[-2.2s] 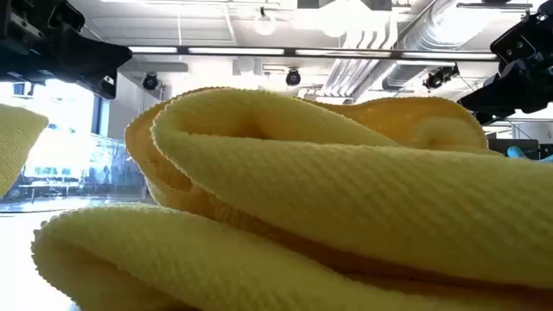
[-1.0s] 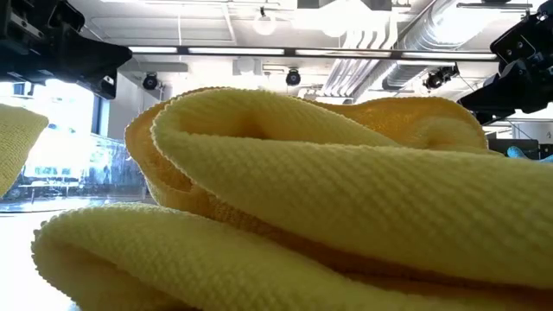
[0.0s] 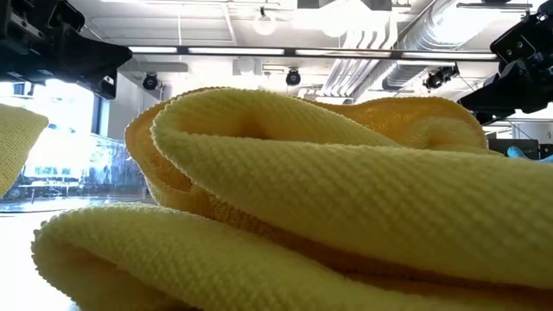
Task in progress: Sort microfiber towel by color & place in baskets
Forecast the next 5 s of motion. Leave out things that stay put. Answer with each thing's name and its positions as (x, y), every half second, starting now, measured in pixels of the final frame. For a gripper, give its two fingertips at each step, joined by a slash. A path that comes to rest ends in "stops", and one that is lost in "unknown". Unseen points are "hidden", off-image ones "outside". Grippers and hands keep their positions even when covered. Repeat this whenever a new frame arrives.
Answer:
blue microfiber towel: (534, 175) (534, 175) (534, 175) (534, 175) (534, 175) (534, 175) hidden hidden hidden (527, 158) (482, 88)
robot's left gripper: (131, 55)/(131, 55) (131, 55)/(131, 55) (131, 55)/(131, 55) (131, 56)/(131, 56) (131, 56)/(131, 56) (131, 56)/(131, 56) (131, 56)/(131, 56) (131, 56)/(131, 56) (130, 29)/(130, 29) (142, 1)/(142, 1) outside
robot's right gripper: (459, 106)/(459, 106) (459, 106)/(459, 106) (451, 99)/(451, 99) (422, 55)/(422, 55) (420, 77)/(420, 77) (487, 135)/(501, 135) (521, 176)/(550, 173) (526, 190)/outside (515, 188)/(534, 186) (517, 162)/(519, 162) (460, 55)/(460, 55)

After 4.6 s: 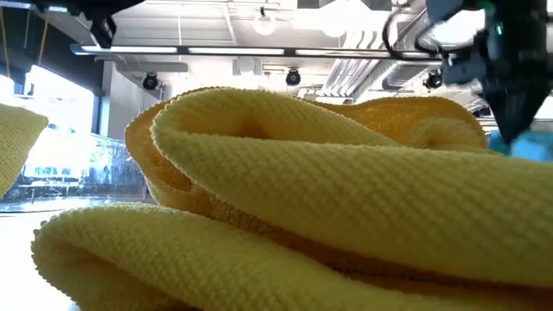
blue microfiber towel: (527, 158) (471, 71) (489, 101) (508, 131) (523, 155) (523, 155) (523, 155) (515, 139) (508, 128) (512, 145) (513, 149)
yellow microfiber towel: hidden (486, 119) hidden hidden hidden hidden hidden (518, 178) (516, 170) hidden hidden
robot's left gripper: outside outside (193, 3)/(193, 2) stops
robot's right gripper: (509, 141)/(511, 141) (455, 44)/(455, 45) (467, 70)/(468, 70) (485, 128)/(486, 129) (494, 140)/(495, 140) (493, 140)/(496, 140) (494, 140)/(498, 140) (490, 118)/(491, 118) (481, 99)/(482, 99) (478, 117)/(485, 119) (481, 118)/(483, 119)

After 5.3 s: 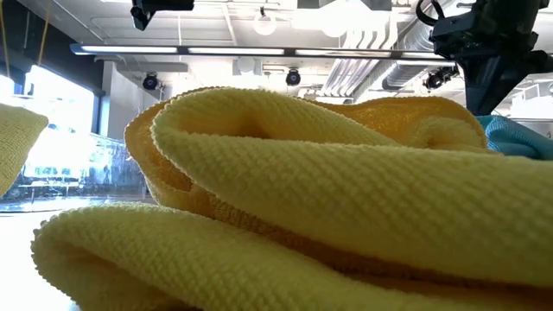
blue microfiber towel: (513, 149) (512, 148) (483, 127) (410, 78) (391, 69) (356, 91) (328, 98) (301, 105) (298, 98) (296, 86) (282, 58)
robot's left gripper: (194, 7)/(194, 4) (194, 7)/(194, 4) (194, 7)/(194, 4) (194, 7)/(194, 4) outside outside outside (269, 1)/outside (278, 16)/(285, 3) outside outside
robot's right gripper: (471, 117)/(480, 119) (482, 131)/(489, 133) (449, 91)/(449, 91) (407, 19)/(407, 19) (379, 12)/(379, 12) (350, 43)/(350, 43) (304, 43)/(304, 43) (303, 46)/(303, 46) (303, 38)/(303, 38) (302, 28)/(302, 28) (290, 1)/(290, 1)

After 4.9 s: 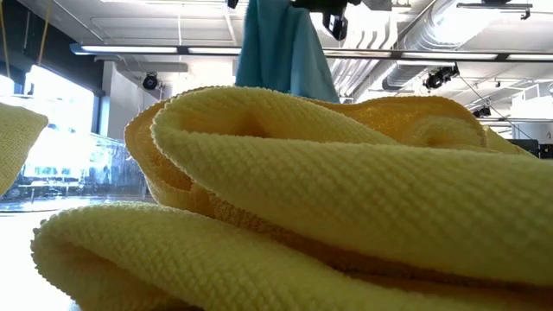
blue microfiber towel: (285, 64) (276, 42) (289, 32) (289, 36) (201, 54) (156, 118) (135, 158) (129, 169) (128, 169) (129, 174) (130, 179)
robot's left gripper: outside outside outside outside (202, 23)/(202, 23) (165, 93)/(165, 93) (155, 136)/(156, 136) (152, 155)/(159, 155) (155, 122)/(166, 121) (155, 129)/(163, 128) (147, 166)/(148, 166)
robot's right gripper: (294, 6)/(294, 6) outside outside outside (321, 27)/(327, 38) (316, 38)/(325, 49) (307, 51)/(318, 62) (308, 52)/(319, 63) (341, 99)/(352, 104) (342, 136)/(352, 142) (337, 133)/(348, 140)

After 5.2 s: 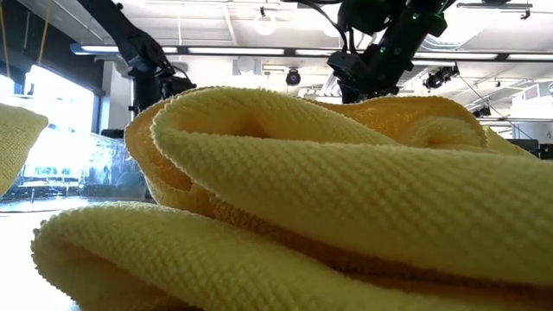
robot's left gripper: (146, 174)/(146, 174) (153, 162)/(153, 162) (153, 112)/(153, 112) (147, 148)/(148, 148) (155, 185)/(163, 185) (155, 144)/(166, 143) (174, 85)/(183, 79) (188, 43)/(199, 32) (135, 8)/outside outside outside
robot's right gripper: (337, 133)/(348, 140) (337, 134)/(347, 140) (342, 138)/(344, 140) (338, 135)/(340, 136) (339, 132)/(340, 134) (338, 133)/(340, 135) (337, 135)/(338, 136) (331, 129)/(331, 131) (342, 136)/(343, 138) stops

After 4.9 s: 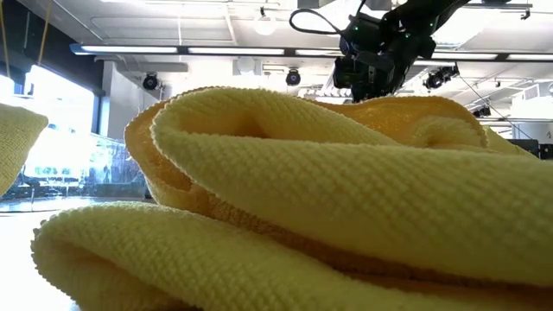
yellow microfiber towel: (12, 145) (12, 145) (10, 101) (7, 57) (16, 25) (68, 41) (106, 58) (82, 87) (62, 134) (60, 155) (59, 160)
robot's left gripper: outside outside outside outside outside outside outside outside (76, 51)/(76, 51) (78, 112)/(78, 112) (69, 160)/(69, 160)
robot's right gripper: (345, 135)/(345, 137) (345, 135)/(345, 137) (345, 136)/(345, 137) (345, 136)/(345, 137) (343, 135)/(344, 136) (342, 134)/(343, 136) (338, 135)/(339, 137) (328, 128)/(329, 130) (326, 127)/(327, 129) stops

